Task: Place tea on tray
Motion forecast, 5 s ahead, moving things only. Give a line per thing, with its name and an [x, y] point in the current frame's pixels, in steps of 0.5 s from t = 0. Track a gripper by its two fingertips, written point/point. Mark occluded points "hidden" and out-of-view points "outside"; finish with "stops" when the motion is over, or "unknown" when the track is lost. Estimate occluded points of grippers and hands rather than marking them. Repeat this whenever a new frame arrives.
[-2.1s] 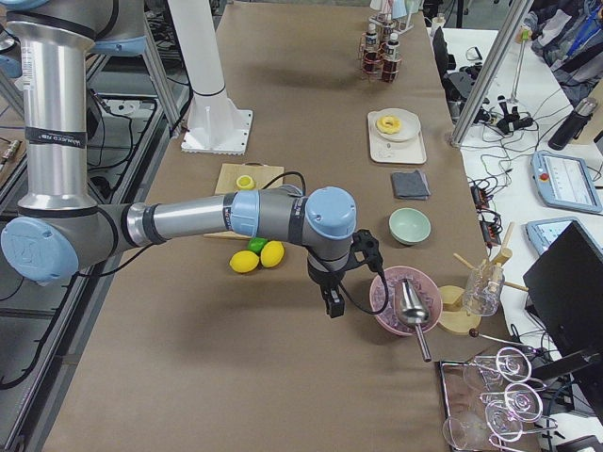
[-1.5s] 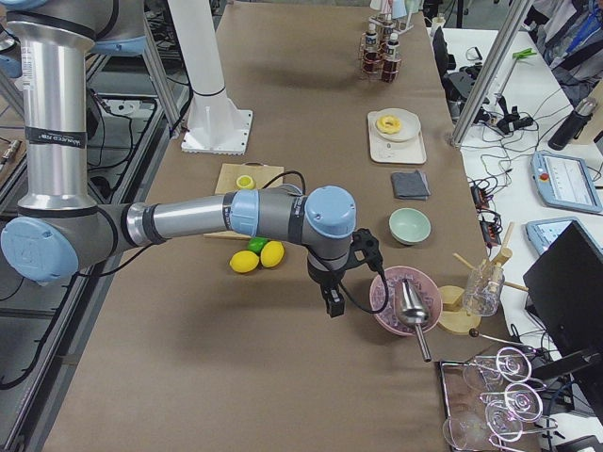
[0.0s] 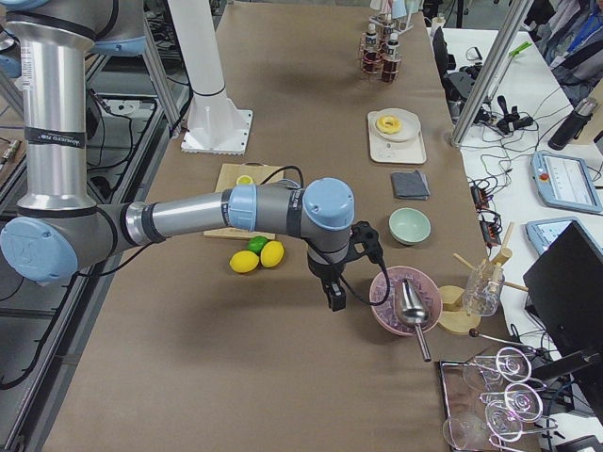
tea bottle with white cap: [370, 50] [370, 50] [370, 50] [370, 50] [370, 50] [368, 45] [362, 36] [356, 26] [341, 47] [329, 69] [324, 85]
robot's left gripper: outside [361, 0]/[360, 10] [368, 16]/[369, 25] [371, 23]/[372, 31] [373, 26]/[374, 33] [373, 27]/[374, 31] [374, 14]/[374, 18] outside/[364, 1] [344, 24]/[345, 27] [329, 49]/[331, 53] [325, 64]/[326, 68]
robot's right gripper: [320, 272]/[333, 305] [319, 272]/[332, 305] [317, 273]/[330, 306] [316, 274]/[329, 307] [315, 276]/[328, 309] [315, 275]/[328, 308] [315, 273]/[329, 307] [315, 273]/[329, 306] [316, 271]/[330, 304] [325, 256]/[336, 289] [325, 253]/[336, 287]

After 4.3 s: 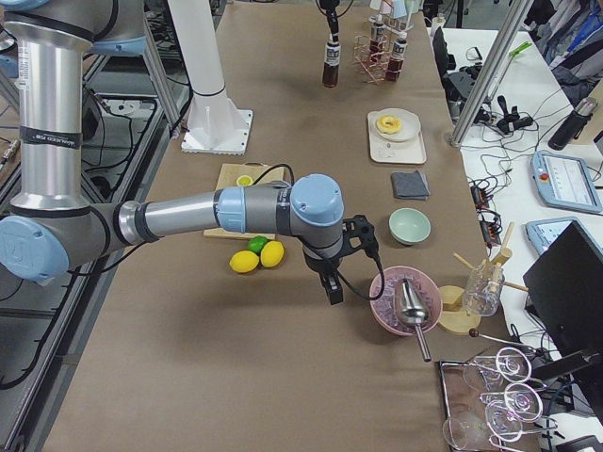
tea bottle with white cap: [332, 62] [326, 78] [321, 93] [319, 104] [318, 112] [318, 114] [318, 114] [318, 114] [318, 114] [318, 114] [325, 114]
robot's left gripper: [335, 39]/[336, 42] [325, 57]/[326, 61] [324, 70]/[325, 75] [322, 83]/[323, 88] [320, 89]/[321, 93] [319, 83]/[321, 94] [329, 68]/[330, 79] [349, 44]/[347, 54] [361, 32]/[357, 42] stops
robot's right gripper: [321, 264]/[334, 297] [326, 253]/[337, 286] [324, 253]/[335, 287] [324, 253]/[335, 286] [326, 251]/[338, 284] [341, 217]/[349, 248] [355, 152]/[358, 179] [340, 101]/[336, 123] [327, 80]/[324, 96] [323, 85]/[322, 99] [320, 90]/[319, 101]

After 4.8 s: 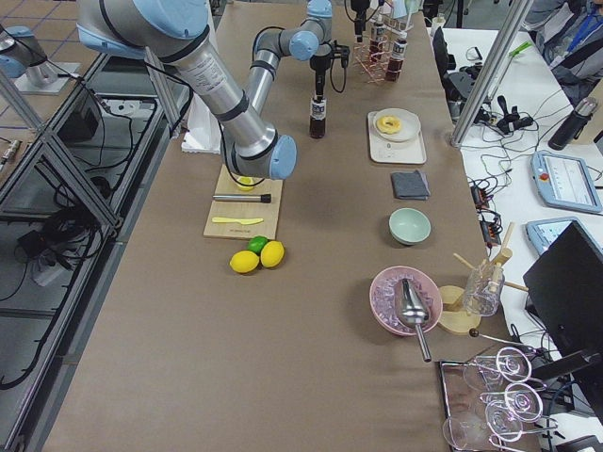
tea bottle with white cap: [318, 114] [336, 115] [354, 116] [386, 129] [407, 137] stops
reacher stick with green handle: [506, 71] [506, 71] [506, 71] [506, 71] [506, 72] [509, 74] [512, 77] [516, 79] stops
robot's left gripper: [364, 32]/[360, 43] [364, 32]/[361, 43] [361, 27]/[357, 38] [350, 15]/[346, 25] [347, 12]/[344, 22] [347, 13]/[344, 22] [347, 13]/[344, 22] [349, 8]/[347, 18] outside outside outside
robot's right gripper: [321, 88]/[320, 101] [319, 94]/[318, 100] [344, 92]/[343, 97] [400, 110]/[400, 116] [414, 116]/[415, 121] [412, 110]/[413, 116] [409, 108]/[411, 117] [418, 107]/[423, 125] [422, 150]/[434, 171] [394, 237]/[413, 266] [370, 279]/[389, 313]

